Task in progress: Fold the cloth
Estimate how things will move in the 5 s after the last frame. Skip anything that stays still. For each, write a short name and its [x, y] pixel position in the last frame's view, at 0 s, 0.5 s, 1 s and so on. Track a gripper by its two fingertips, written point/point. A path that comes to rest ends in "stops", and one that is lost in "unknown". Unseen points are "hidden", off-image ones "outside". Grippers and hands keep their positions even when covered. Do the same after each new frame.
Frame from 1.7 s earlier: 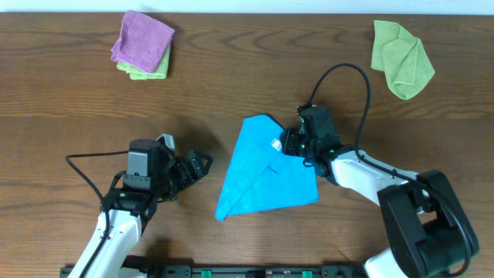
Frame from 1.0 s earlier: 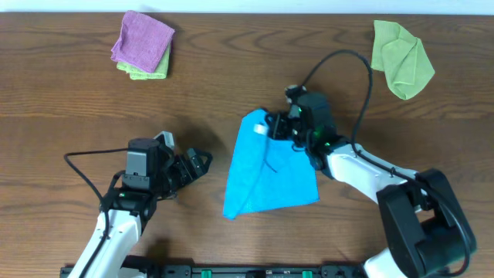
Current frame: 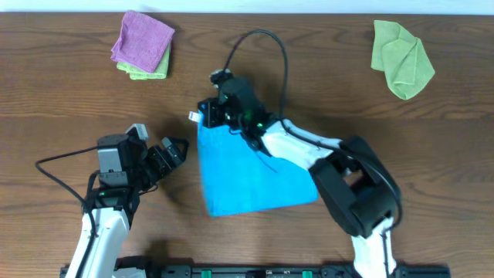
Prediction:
blue cloth: [251, 165] [247, 162] [244, 159] [242, 158] [242, 158] [242, 158] [242, 158] [242, 158] [242, 157] [242, 154] [245, 148]
robot's left gripper: [166, 160]/[187, 143] [162, 159]/[183, 142] [169, 159]/[188, 143] [173, 159]/[192, 144] stops
robot's right gripper: [199, 103]/[199, 103] [186, 101]/[204, 98] [226, 120]/[243, 112] [253, 155]/[266, 141] [258, 158]/[269, 145] [262, 164]/[270, 155] [262, 162]/[268, 154] [263, 161]/[265, 158] [266, 155]/[266, 155] [268, 134]/[268, 134] [283, 95]/[283, 95]

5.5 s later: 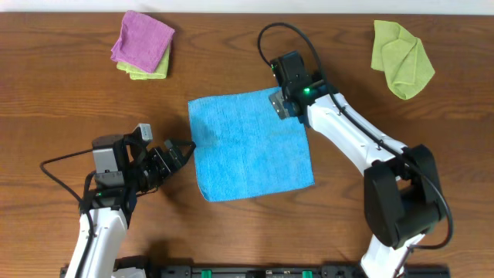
robot's left gripper: [176, 160]/[194, 145] [181, 173]/[198, 155] [179, 190]/[197, 168] [183, 206]/[198, 182] [196, 200]/[210, 177] [208, 189]/[220, 169] [212, 186]/[212, 185] [213, 185]/[213, 184] [214, 186]/[214, 185] [216, 187]/[216, 187] [220, 201]/[220, 200]
robot's right gripper: [286, 100]/[319, 83] [293, 126]/[328, 117] [306, 162]/[336, 160] [305, 167]/[333, 169] [304, 166]/[331, 169] [304, 166]/[331, 170] [306, 167]/[333, 170] [305, 170]/[330, 178] [292, 166]/[312, 175] [296, 181]/[296, 181] [299, 192]/[299, 192]

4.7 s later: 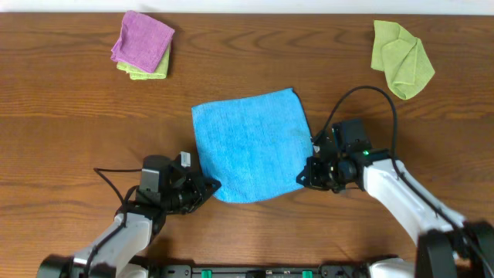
blue cloth: [253, 146] [253, 145] [253, 144] [254, 142] [254, 140] [253, 140] [253, 140] [253, 140] [253, 140] [251, 139] [245, 137]
robot's left gripper: [219, 186]/[220, 185] [218, 201]/[218, 200] [202, 167]/[203, 167] [202, 146]/[203, 145] [204, 128]/[204, 128] [193, 133]/[210, 120] [202, 109]/[202, 108] [217, 131]/[218, 131] stops
robot's right gripper: [298, 180]/[298, 180] [301, 193]/[301, 193] [295, 148]/[295, 148] [290, 130]/[290, 130] [291, 126]/[291, 126] [279, 126]/[303, 125] [284, 123]/[315, 122] [290, 133]/[319, 143] [283, 125]/[308, 137] [290, 125]/[292, 126] [275, 117]/[275, 117]

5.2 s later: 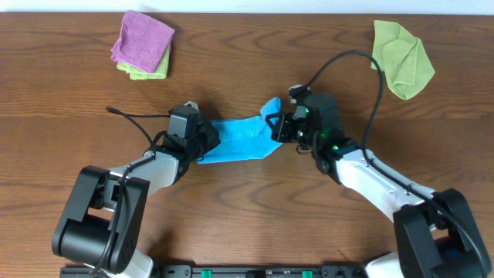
blue cloth: [242, 137] [231, 136] [222, 135] [218, 135] [215, 137] [218, 137] [220, 137] [220, 137] [220, 137] [227, 134] [222, 112]
robot's left gripper: [217, 133]/[217, 133] [218, 132]/[218, 132] [205, 126]/[205, 126] [183, 121]/[183, 121] [183, 122]/[183, 121] [170, 121]/[174, 119] [156, 142]/[180, 123] [169, 164]/[189, 141] [182, 168]/[200, 145] [203, 154]/[220, 134] [217, 129]/[218, 128]
robot's right gripper: [267, 118]/[267, 118] [241, 107]/[241, 107] [224, 122]/[224, 122] [217, 123]/[217, 123] [196, 132]/[210, 127] [190, 136]/[206, 130] [217, 119]/[248, 107] [262, 157]/[295, 139] [291, 196]/[324, 180] stops

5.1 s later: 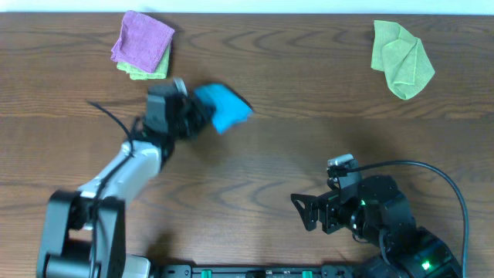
blue cloth: [221, 107] [178, 37] [146, 0] [132, 3] [135, 12] [144, 15] [145, 21] [145, 27] [145, 32] [142, 35] [141, 35]
robot's left gripper: [213, 108]/[213, 107] [167, 17]/[167, 16] outside outside [135, 8]/[135, 7] [146, 8]/[147, 8] [146, 26]/[146, 26] [140, 38]/[147, 31] [129, 55]/[142, 41] [120, 61]/[140, 44] [106, 50]/[133, 31]

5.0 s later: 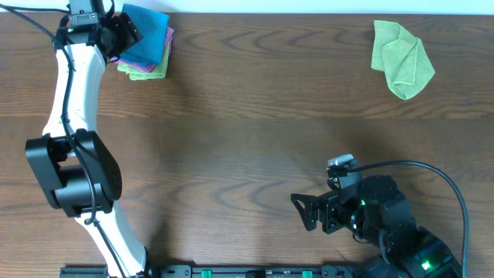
robot's left gripper: [106, 50]/[133, 31] [116, 23]/[116, 22] [128, 37]/[129, 37] [129, 41]/[129, 40] [114, 48]/[140, 33] [96, 46]/[132, 32] [87, 92]/[129, 77] [57, 161]/[111, 142] [63, 189]/[115, 171] [99, 197]/[141, 185] [116, 206]/[156, 200]

